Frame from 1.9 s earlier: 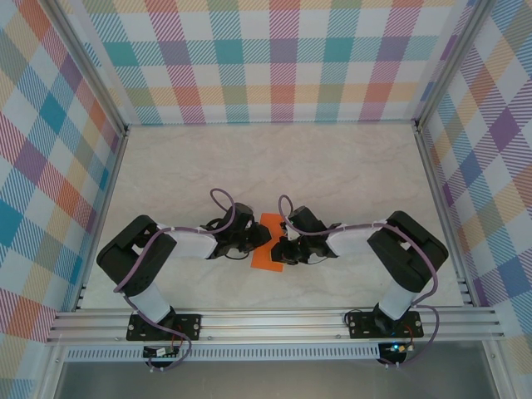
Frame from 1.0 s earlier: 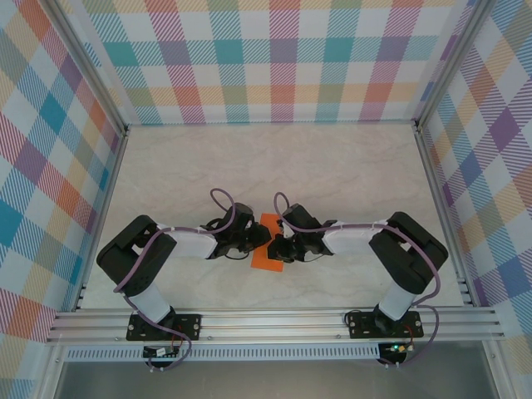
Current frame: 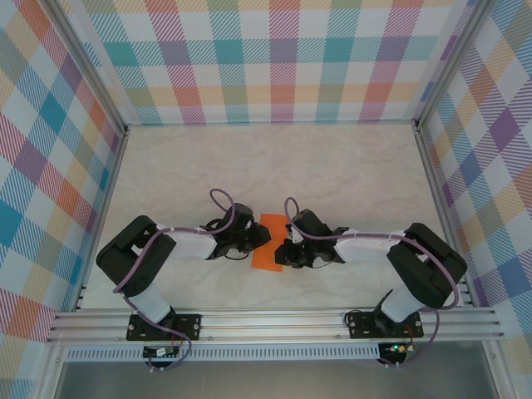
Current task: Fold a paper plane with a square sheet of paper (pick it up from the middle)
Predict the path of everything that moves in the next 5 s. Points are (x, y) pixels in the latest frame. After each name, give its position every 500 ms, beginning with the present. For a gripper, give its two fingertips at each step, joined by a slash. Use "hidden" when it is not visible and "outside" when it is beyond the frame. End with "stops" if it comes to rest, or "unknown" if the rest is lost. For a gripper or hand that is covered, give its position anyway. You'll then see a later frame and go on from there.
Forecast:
orange folded paper: (270, 242) (270, 243) (270, 243) (267, 242) (265, 242) (269, 242) (270, 242) (271, 241) (277, 240) (305, 232) (307, 233)
robot's left gripper: (265, 239)/(269, 237) (265, 239)/(269, 237) (264, 240)/(268, 237) (261, 241)/(266, 239) (257, 241)/(262, 239) (256, 242)/(261, 240) (258, 243)/(262, 241) (258, 242)/(262, 241) (257, 242)/(261, 240) (236, 231)/(245, 227) (218, 228)/(239, 213)
robot's right gripper: (275, 262)/(278, 263) (276, 268)/(280, 269) (287, 271)/(292, 272) (290, 246)/(313, 249) (285, 248)/(304, 252) (274, 247)/(286, 251) (273, 247)/(283, 251) (271, 246)/(280, 249) (277, 254)/(277, 254) (306, 227)/(306, 227) (304, 242)/(307, 241)

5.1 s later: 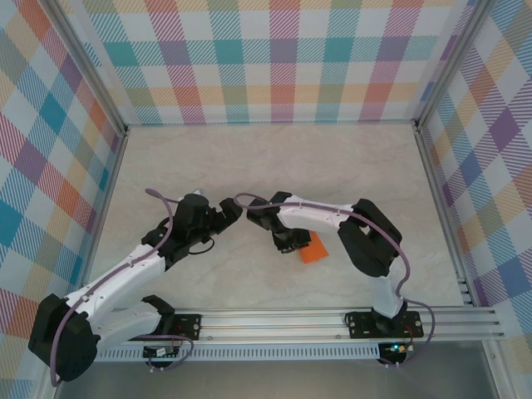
robot's left gripper: (217, 224)/(238, 208) (220, 214)/(239, 196) (214, 210)/(234, 191) (217, 204)/(238, 187) (230, 226)/(250, 214) (278, 235)/(287, 233) (297, 251)/(302, 250) (294, 260)/(298, 259) (293, 261)/(297, 260) (290, 261)/(294, 260) (289, 259)/(293, 258)
robot's right gripper: (298, 246)/(303, 245) (279, 251)/(291, 249) (276, 243)/(294, 241) (290, 247)/(308, 246) (306, 244)/(323, 248) (314, 249)/(329, 254) (315, 245)/(327, 250) (313, 246)/(325, 251) (312, 248)/(324, 254) (309, 244)/(319, 249) (309, 245)/(319, 250)

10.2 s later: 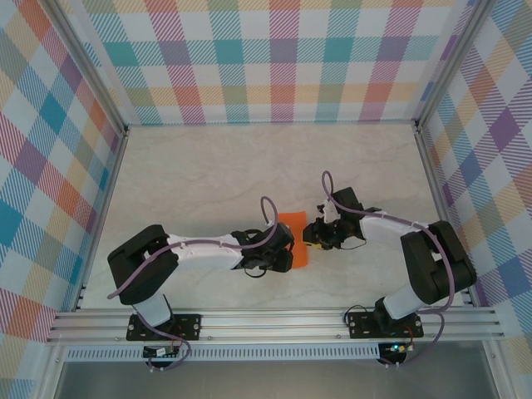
robot's left gripper: (280, 260)/(288, 262) (283, 260)/(296, 266) (290, 261)/(306, 273) (292, 259)/(297, 262) (293, 259)/(293, 259) (289, 255)/(289, 255) (286, 249)/(286, 249) (281, 243)/(281, 243) (277, 244)/(277, 244) stops
robot's right gripper: (301, 241)/(306, 243) (299, 242)/(304, 245) (298, 240)/(303, 243) (298, 239)/(303, 243) (299, 238)/(305, 242) (300, 224)/(303, 225) (291, 228)/(294, 229) stops

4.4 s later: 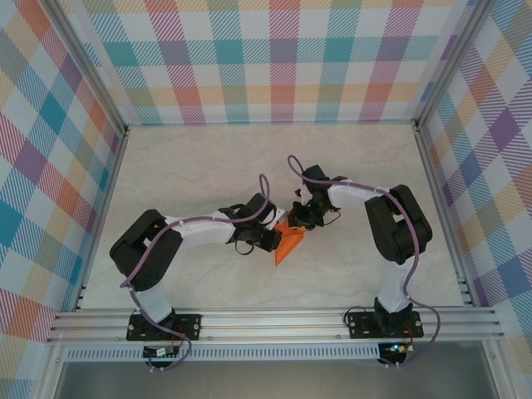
robot's right gripper: (290, 227)/(294, 228) (290, 227)/(294, 228) (289, 227)/(294, 228) (295, 212)/(300, 213) (289, 237)/(291, 238) (282, 241)/(284, 242) (284, 245)/(287, 247) (282, 247)/(284, 248) (280, 252)/(282, 253) (280, 254)/(283, 255) (277, 258)/(279, 259)

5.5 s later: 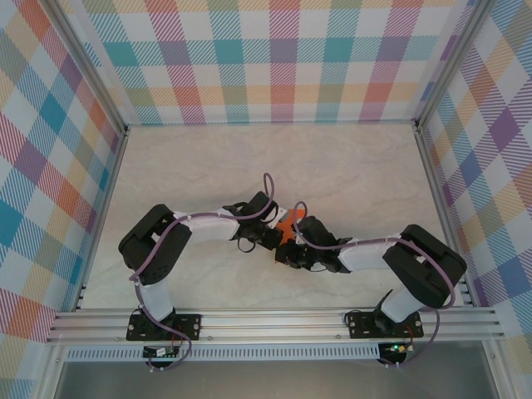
robot's right gripper: (274, 258)/(277, 259) (273, 258)/(276, 259) (273, 259)/(275, 260) (290, 239)/(293, 241) (288, 244)/(291, 245) (290, 234)/(293, 236) (292, 234)/(295, 236) (295, 231)/(297, 233) (297, 225)/(300, 227) (297, 224)/(300, 227) (294, 230)/(297, 232)

